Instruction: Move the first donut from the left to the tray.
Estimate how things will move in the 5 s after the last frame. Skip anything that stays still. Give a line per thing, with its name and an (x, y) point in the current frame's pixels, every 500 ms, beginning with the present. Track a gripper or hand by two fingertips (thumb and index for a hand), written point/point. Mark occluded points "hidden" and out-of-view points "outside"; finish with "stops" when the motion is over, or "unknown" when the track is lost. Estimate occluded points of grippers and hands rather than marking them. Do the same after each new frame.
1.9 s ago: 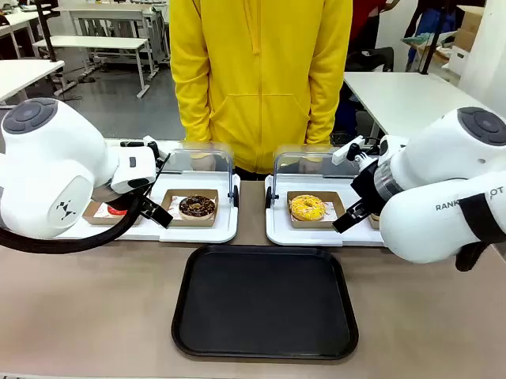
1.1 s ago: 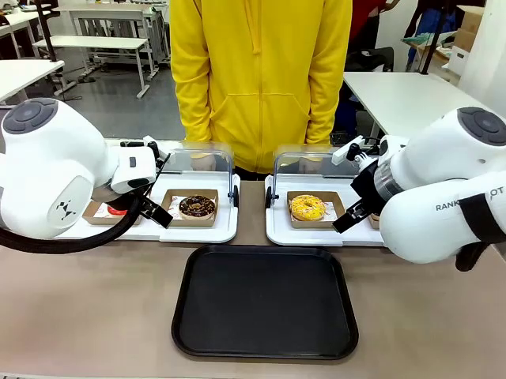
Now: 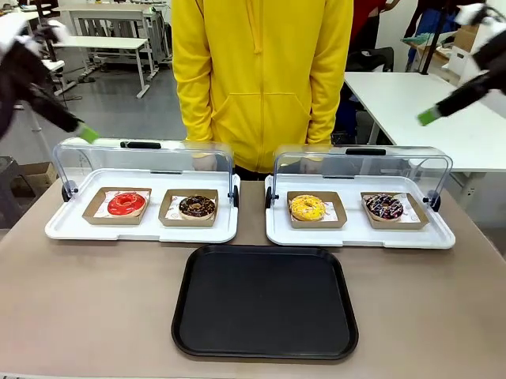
robot's left gripper: (87, 140)/(77, 126) (18, 150)/(23, 134) (13, 153)/(19, 136) stops
robot's right gripper: (444, 110)/(428, 121) (492, 129)/(491, 142) (483, 137)/(486, 150) stops

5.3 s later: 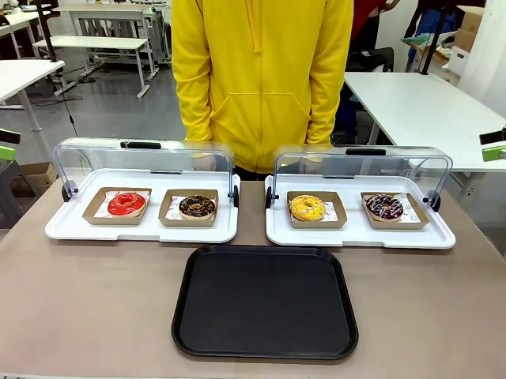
hand on the left: (213, 172)/(207, 179) (213, 172)/(208, 179) (213, 172)/(208, 179) (211, 172)/(204, 179) (179, 155)/(173, 165) (104, 115)/(100, 131) (105, 122)/(101, 140) (105, 125)/(101, 143) stops
hand on the right: (303, 174)/(308, 181) (303, 174)/(308, 181) (303, 174)/(308, 181) (302, 174)/(307, 181) (300, 174)/(305, 181) (296, 174)/(301, 181) (286, 174)/(292, 181) (281, 174)/(286, 182) (283, 175)/(288, 182) (291, 176)/(296, 183) (296, 176)/(302, 183)
robot's left gripper: (13, 156)/(19, 139) (13, 156)/(19, 139) (13, 156)/(19, 139) (13, 156)/(19, 139) (13, 156)/(19, 139) (13, 156)/(19, 139) (13, 156)/(19, 139) (13, 156)/(19, 139) (13, 156)/(19, 139) (36, 172)/(45, 152) (68, 203)/(82, 178)

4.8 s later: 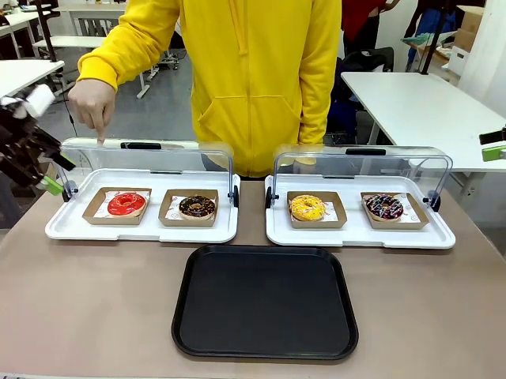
red donut in cardboard box: (118, 205) (118, 205) (118, 205) (118, 205) (118, 205) (118, 205) (117, 206) (117, 206) (121, 205) (128, 202) (136, 199)
hand on the left: (105, 125)/(101, 144) (106, 125)/(101, 144) (106, 125)/(101, 144) (107, 125)/(101, 144) (107, 125)/(102, 144) (107, 125)/(102, 144) (107, 125)/(102, 144) (107, 125)/(102, 144) (120, 131)/(115, 148) (152, 147)/(147, 160) (185, 162)/(179, 171)
robot's left gripper: (58, 190)/(71, 167) (74, 211)/(87, 185) (81, 225)/(94, 199) (81, 225)/(94, 200) (86, 232)/(101, 207) (88, 233)/(102, 207) (95, 230)/(101, 221) (96, 228)/(98, 225) (95, 224)/(95, 224) (96, 219)/(96, 219) (102, 204)/(102, 203)

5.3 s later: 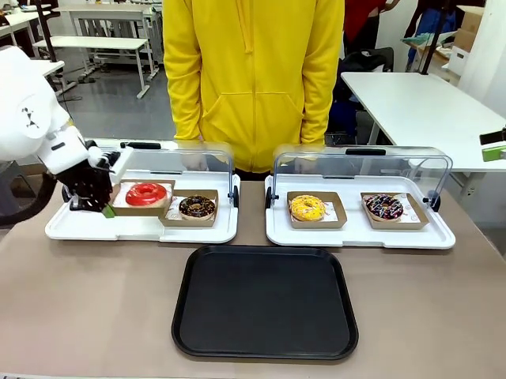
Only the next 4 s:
red donut in cardboard box: (140, 197) (165, 212) (192, 224) (234, 235) (268, 268) (272, 282) (271, 290) stops
hand on the left: (205, 171)/(198, 178) (208, 171)/(202, 178) (212, 171)/(205, 178) stops
robot's left gripper: (112, 214)/(112, 214) (155, 245)/(156, 244) (153, 244)/(153, 243) (212, 258)/(212, 258) (240, 296)/(240, 295) (242, 309)/(242, 308) (242, 322)/(242, 321) (238, 336)/(245, 300) (229, 314)/(236, 277)

